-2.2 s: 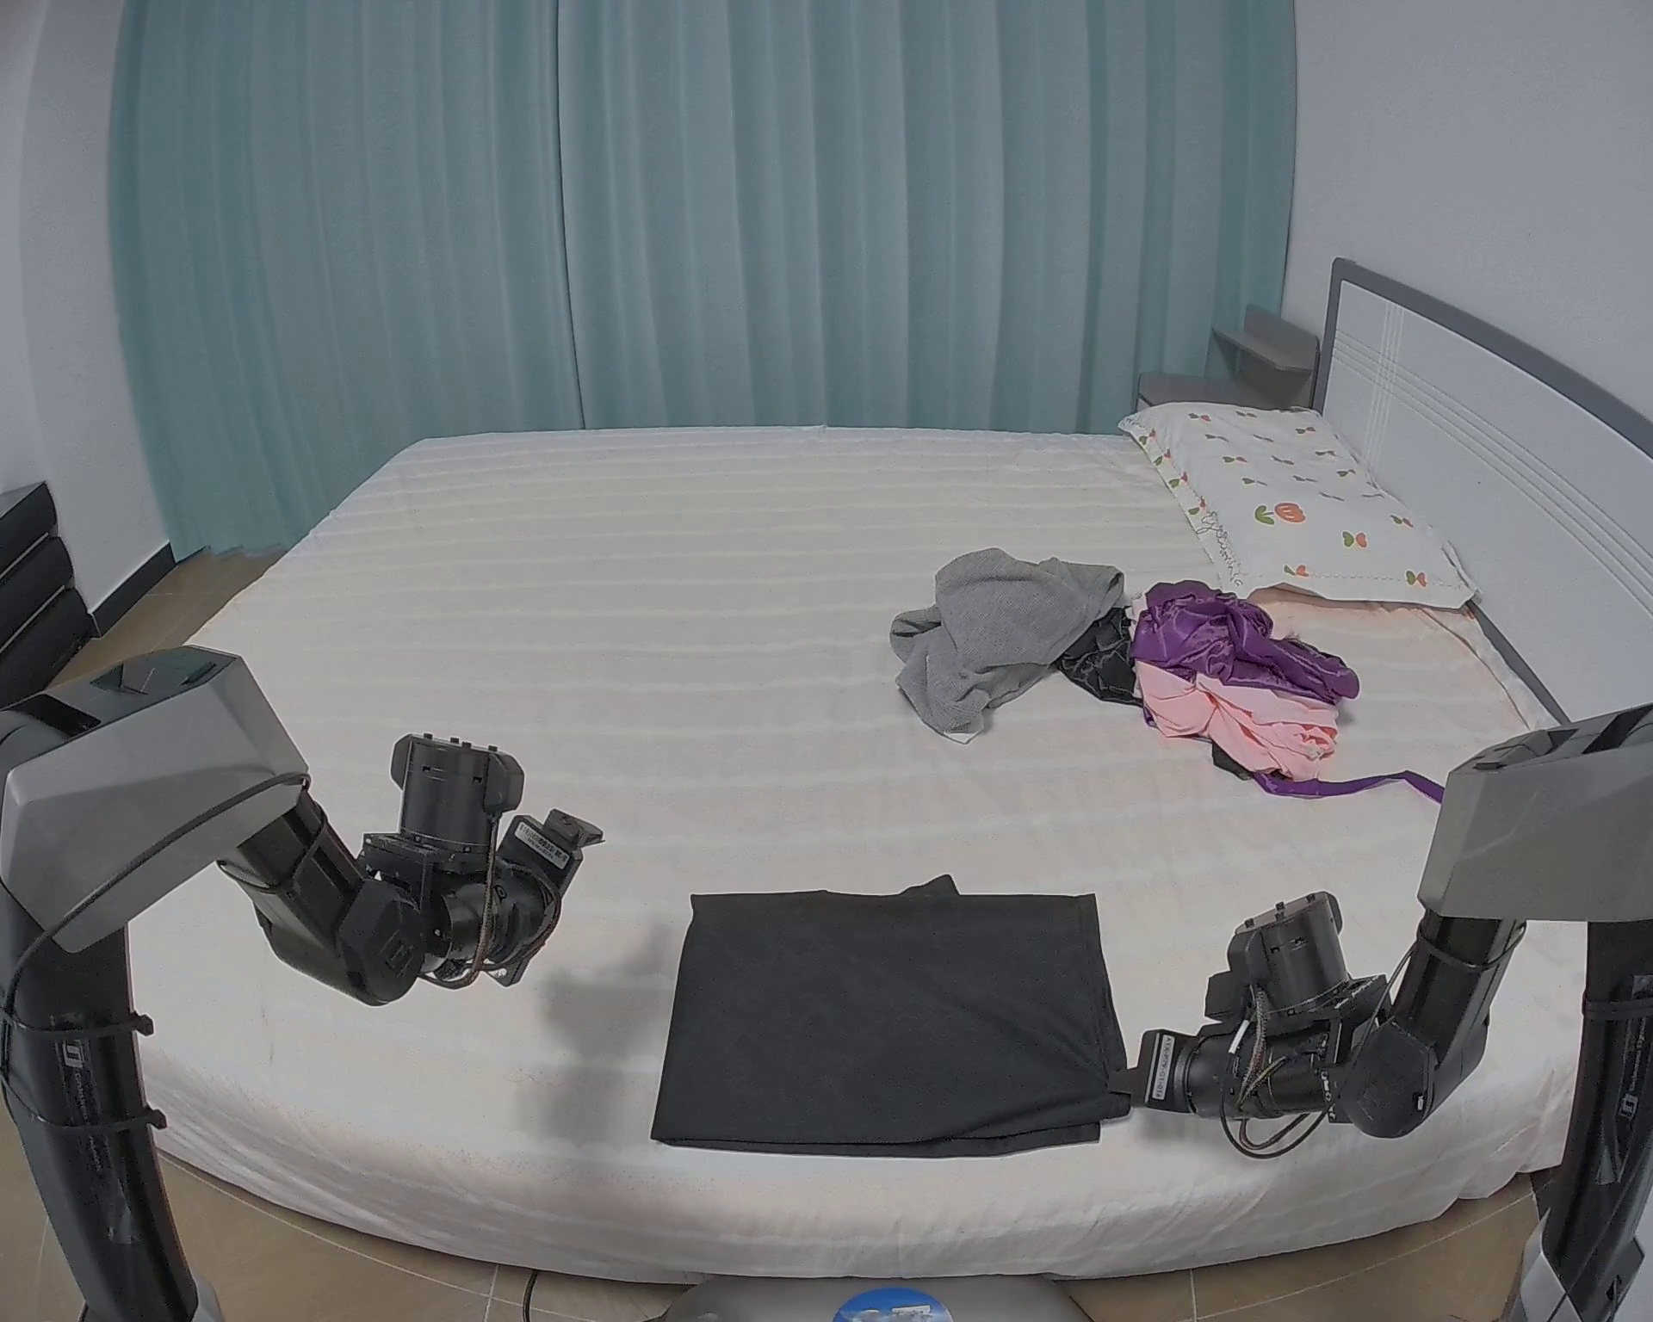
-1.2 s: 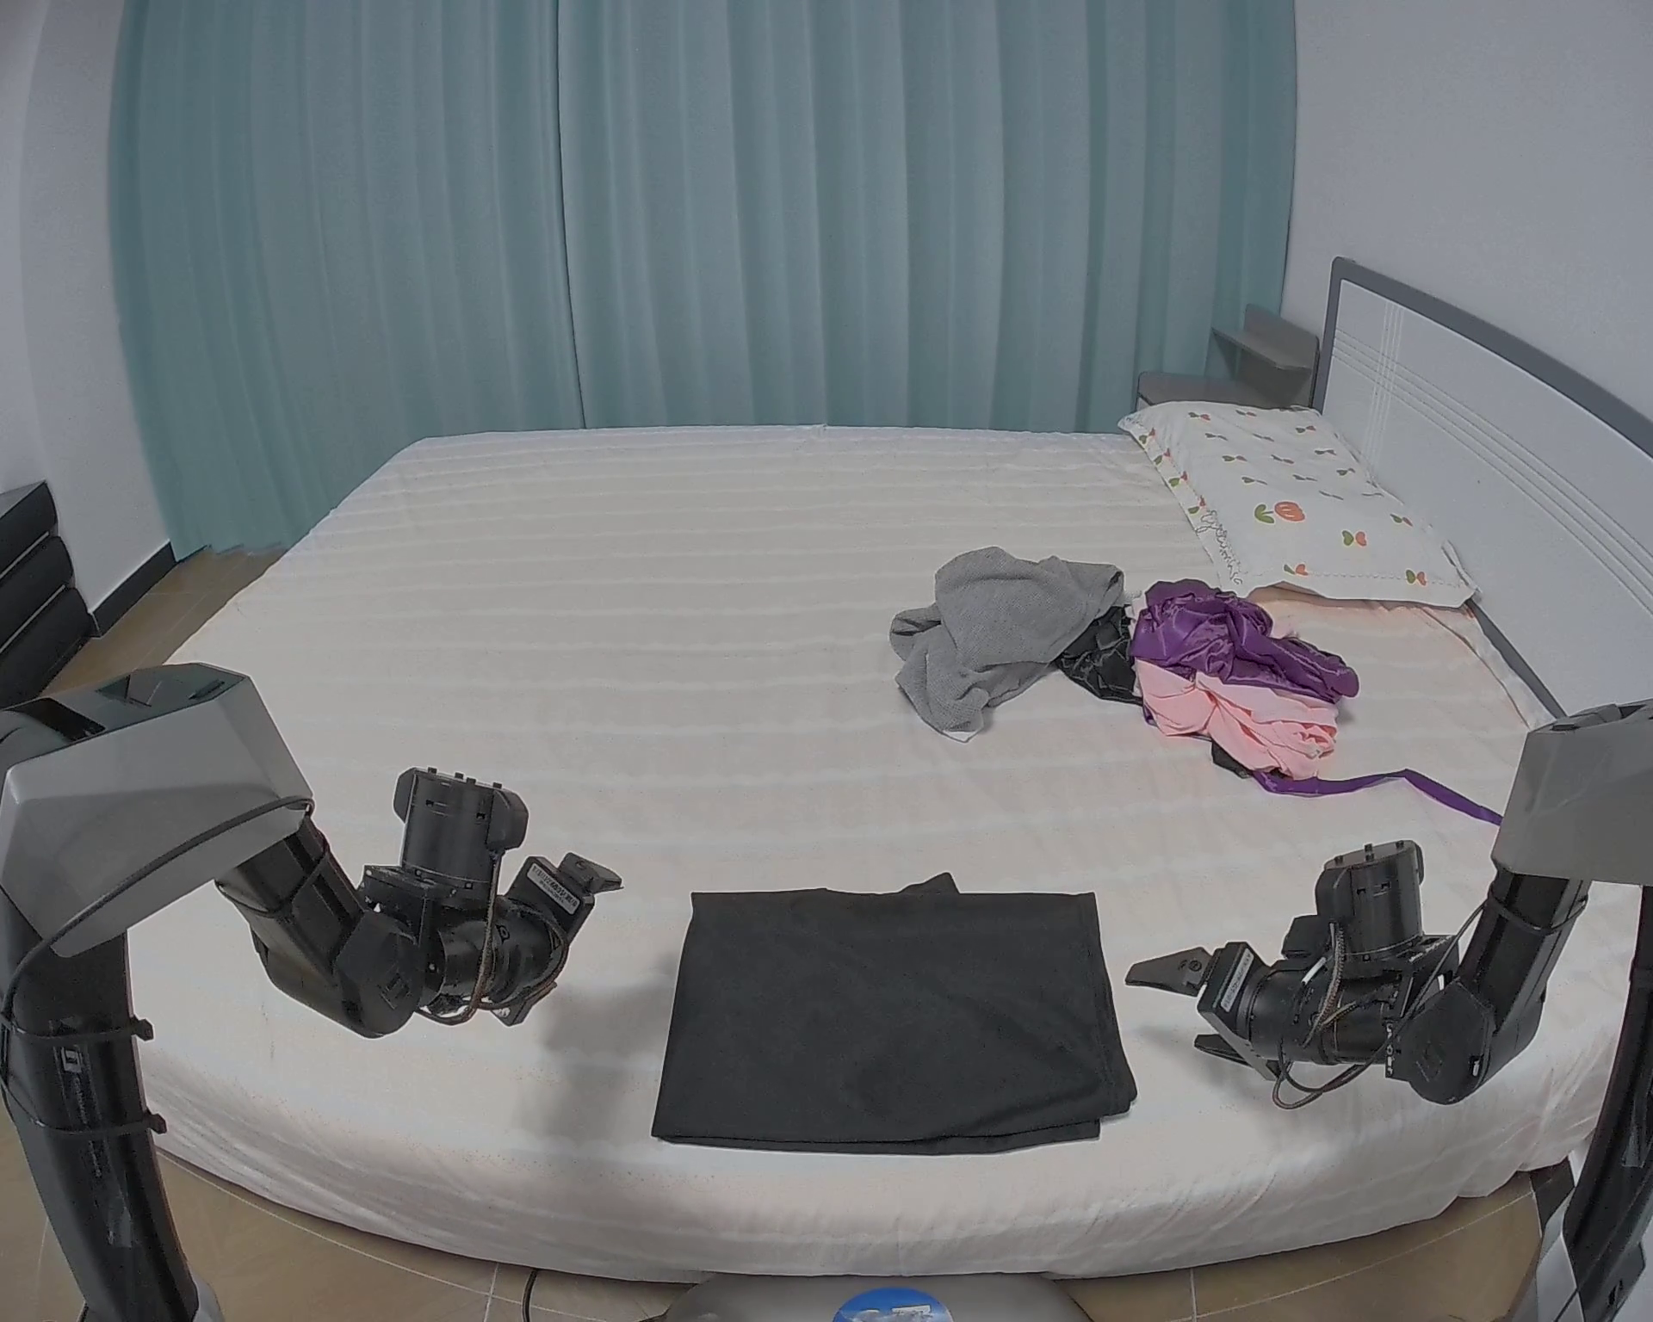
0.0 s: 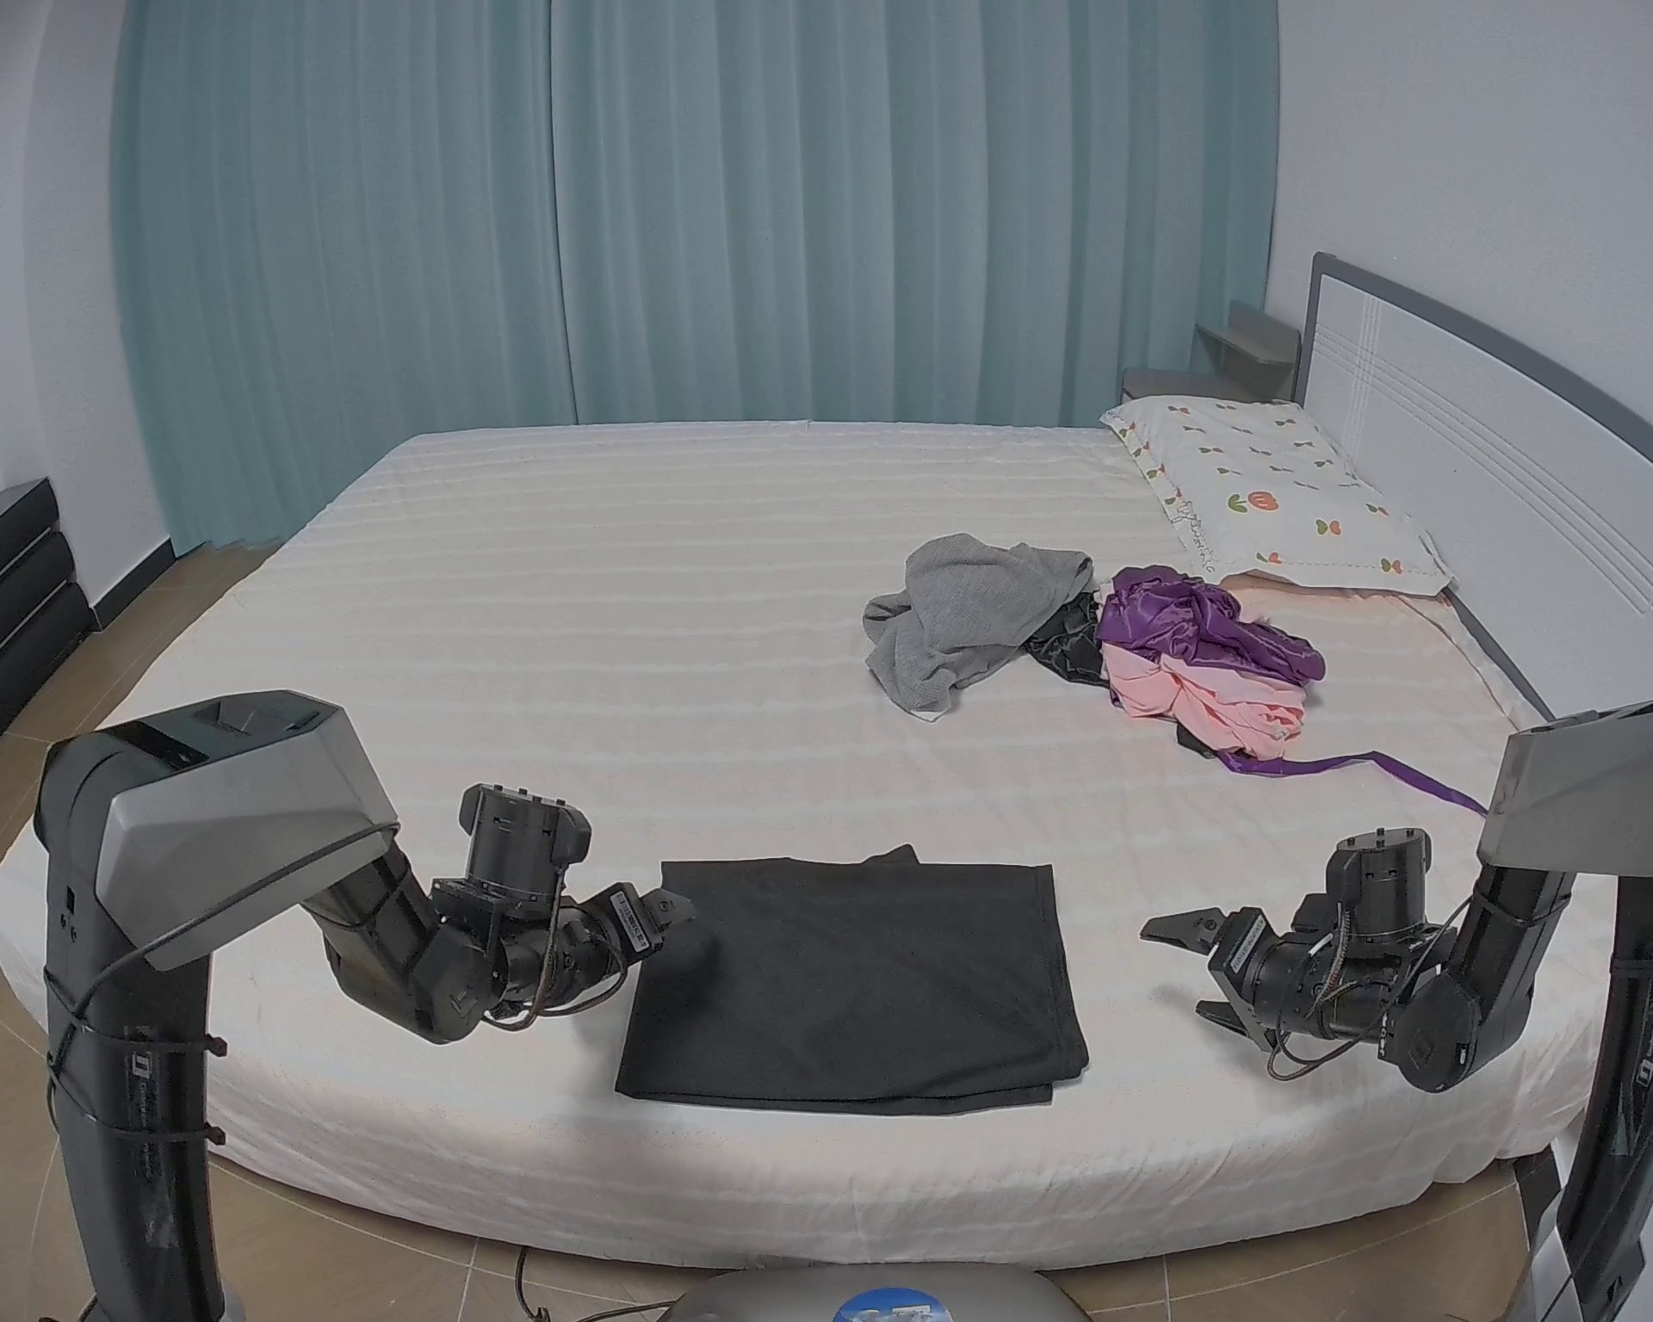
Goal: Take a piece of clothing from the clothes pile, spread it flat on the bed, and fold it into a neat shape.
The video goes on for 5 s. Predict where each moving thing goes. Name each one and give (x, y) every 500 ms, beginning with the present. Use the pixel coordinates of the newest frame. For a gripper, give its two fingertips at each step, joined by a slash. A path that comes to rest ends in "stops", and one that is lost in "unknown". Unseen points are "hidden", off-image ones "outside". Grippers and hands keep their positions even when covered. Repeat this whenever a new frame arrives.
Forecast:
robot's left gripper: (595, 965)/(689, 914) (611, 979)/(706, 936) (658, 959)/(669, 954) (660, 963)/(666, 961) (658, 965)/(664, 963) (658, 965)/(664, 962) (648, 964)/(653, 961) (636, 961)/(642, 957) (627, 964)/(633, 961) stops

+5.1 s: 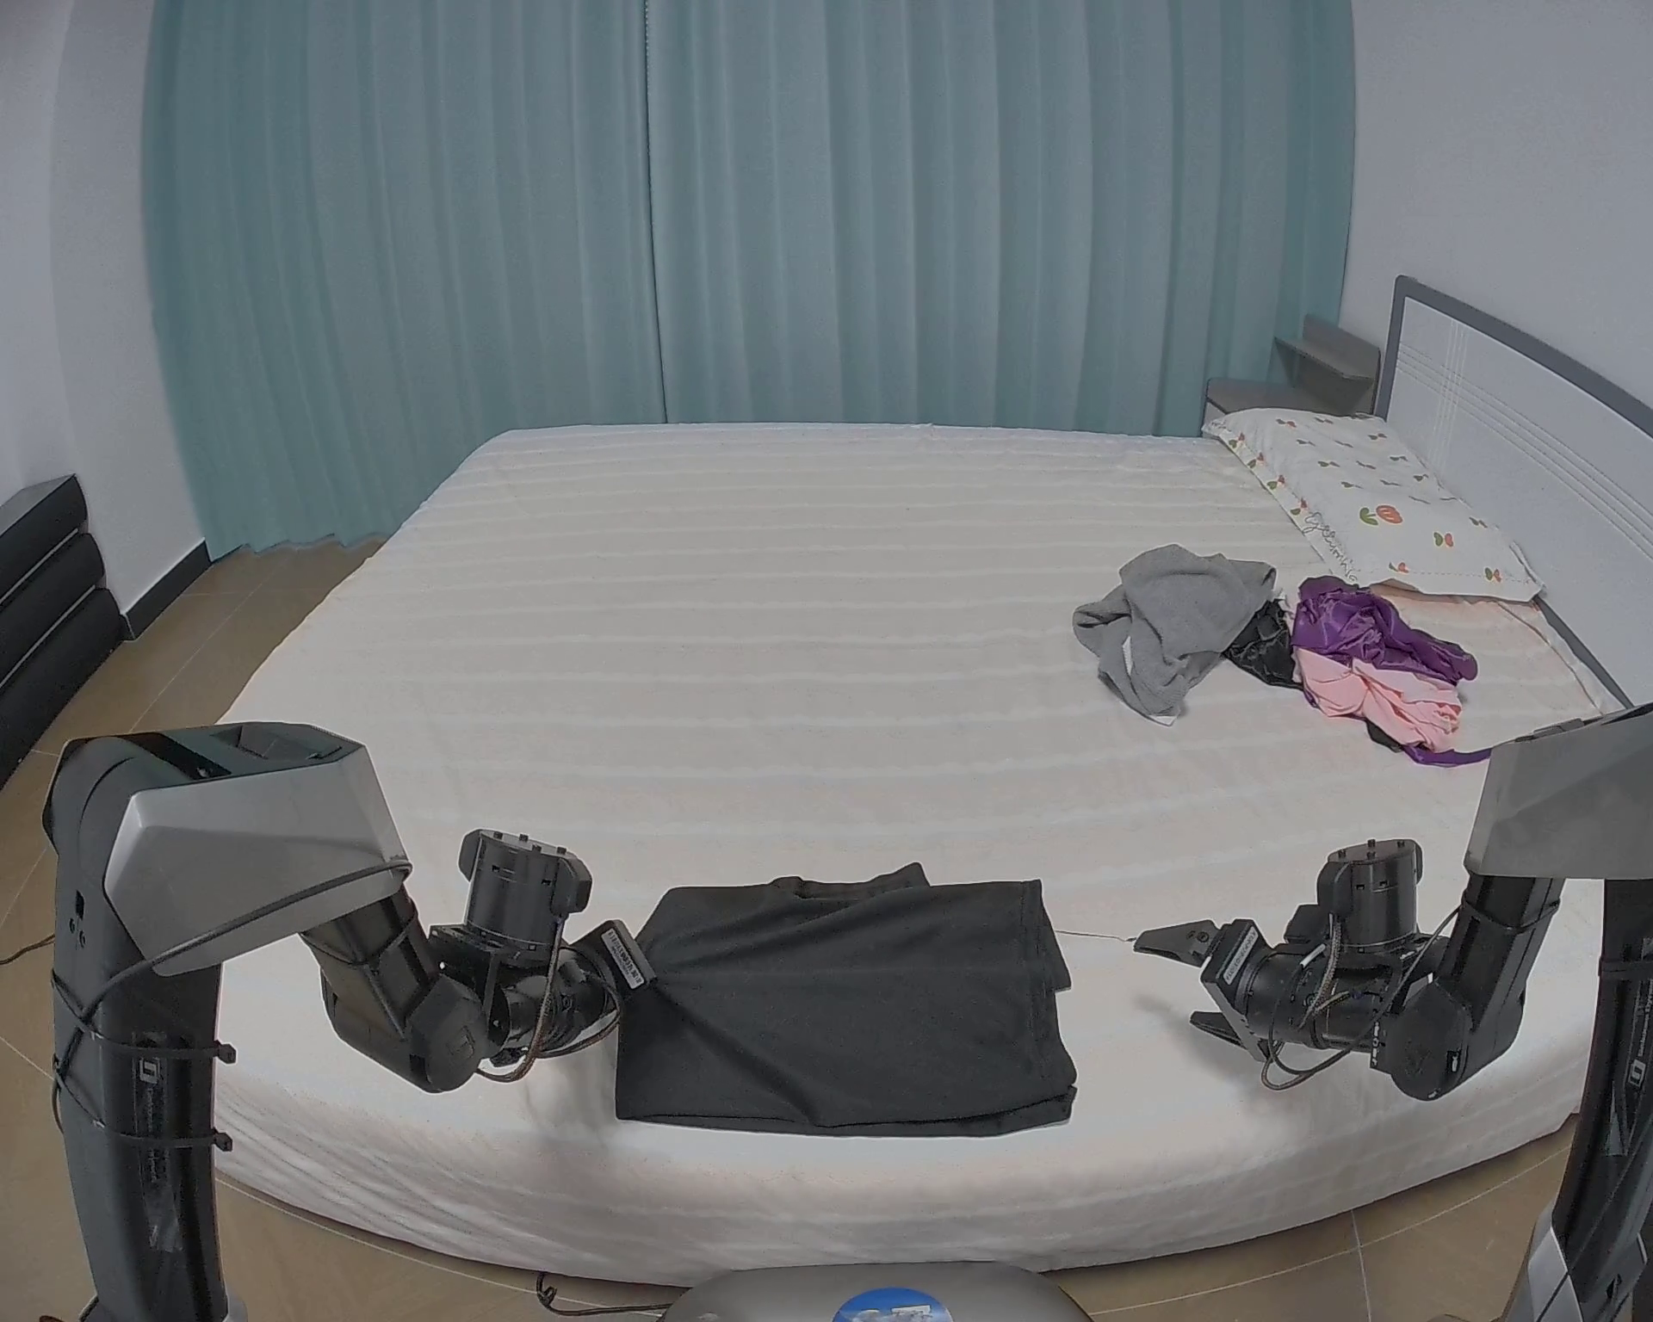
black folded garment: (845, 1004) (849, 1008) (861, 1018) (863, 1031) stops
robot's left gripper: (622, 976)/(627, 972) (619, 982)/(624, 978) (635, 1004)/(642, 1000) (593, 1023)/(683, 957) (532, 942)/(604, 854) (353, 807)/(424, 700) (115, 790)/(195, 696) outside/(5, 823) outside outside/(14, 1020) (40, 1079)/(146, 1123)
robot's right gripper: (1140, 945)/(1195, 1017) (1140, 944)/(1194, 1017) (1140, 944)/(1195, 1017) (1139, 946)/(1194, 1018) (1163, 915)/(1217, 990) (1284, 802)/(1340, 868) (1457, 881)/(1522, 882) (1509, 1106)/(1583, 1040) (1617, 1049)/outside (1598, 1056)/outside (1568, 1080)/(1651, 1030)

